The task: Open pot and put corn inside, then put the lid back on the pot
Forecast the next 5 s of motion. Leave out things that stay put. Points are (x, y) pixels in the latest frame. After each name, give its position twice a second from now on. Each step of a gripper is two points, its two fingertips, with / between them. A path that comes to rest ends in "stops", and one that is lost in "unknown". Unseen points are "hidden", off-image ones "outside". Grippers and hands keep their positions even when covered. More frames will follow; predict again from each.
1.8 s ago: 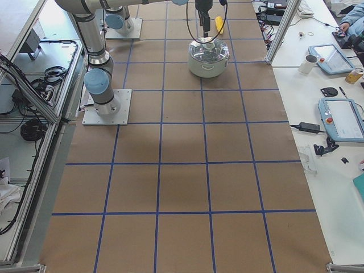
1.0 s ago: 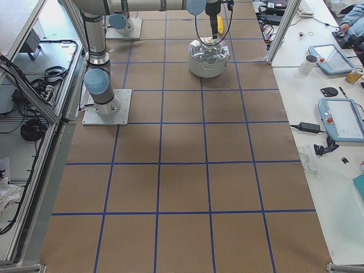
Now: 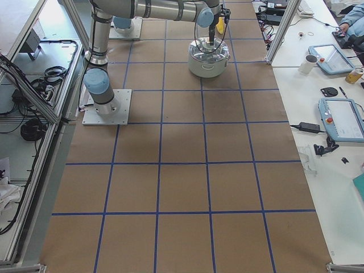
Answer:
glass pot lid: (209, 49) (209, 49) (209, 49) (209, 48) (210, 46) (212, 47) (214, 68) (213, 73) (212, 78) (212, 81) (212, 81)
robot's left gripper: outside (210, 2)/(222, 2) (213, 13)/(224, 12) (215, 20)/(227, 19) (217, 23)/(228, 21) (216, 25)/(226, 24) (220, 27)/(225, 26) (220, 18)/(226, 17) (219, 19)/(224, 18) (213, 32)/(218, 31) (210, 40)/(215, 39)
robot's right gripper: (213, 35)/(212, 45) (211, 38)/(210, 47) (210, 42)/(210, 47) (211, 39)/(210, 44) (212, 34)/(212, 39) (213, 38)/(215, 44) (215, 57)/(218, 64) (214, 70)/(217, 77) stops

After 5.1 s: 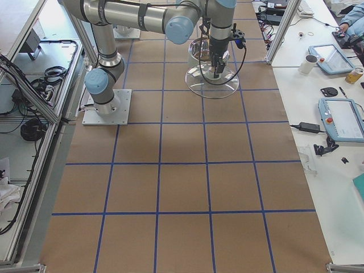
glass pot lid: (212, 81) (212, 81) (212, 81) (212, 81) (212, 81) (212, 80) (212, 76) (213, 56) (214, 40) (212, 43) (210, 44)
robot's left gripper: (210, 41)/(215, 41) (209, 43)/(214, 42) (207, 47)/(212, 46) (205, 45)/(216, 43) (204, 41)/(218, 39) (208, 32)/(220, 32) (212, 11)/(222, 12) outside/(216, 0) outside outside outside
robot's right gripper: (214, 70)/(216, 77) (214, 70)/(216, 77) (214, 70)/(216, 77) (214, 70)/(216, 77) (214, 70)/(216, 77) (214, 70)/(216, 77) (214, 65)/(216, 72) (215, 43)/(216, 49) (216, 31)/(216, 37) (213, 34)/(213, 40) (212, 36)/(212, 42)

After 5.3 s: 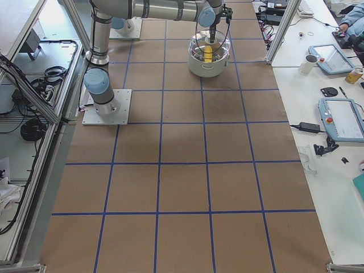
robot's right gripper: (212, 37)/(212, 42) (212, 38)/(212, 43) (211, 39)/(211, 44) (211, 39)/(210, 45) (210, 39)/(210, 45) (211, 38)/(211, 45) (211, 39)/(211, 45) (210, 40)/(210, 47) (210, 40)/(209, 48) (209, 41)/(209, 49) (208, 42)/(207, 51)

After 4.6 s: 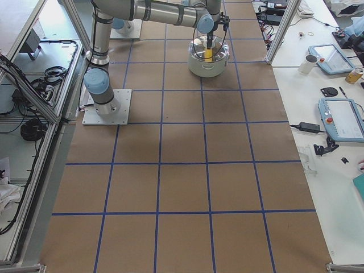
robot's left gripper: outside/(202, 2) outside/(202, 3) outside/(202, 3) outside/(202, 3) outside/(202, 4) outside/(202, 3) outside/(201, 3) outside/(202, 3) outside/(198, 0) outside outside
robot's right gripper: (209, 42)/(208, 50) (208, 42)/(207, 51) (210, 42)/(209, 50) (211, 42)/(211, 49) (212, 41)/(211, 47) (214, 33)/(214, 43) (206, 31)/(208, 41) (197, 29)/(202, 40) (197, 28)/(203, 38) (200, 27)/(205, 37) (201, 27)/(207, 37)

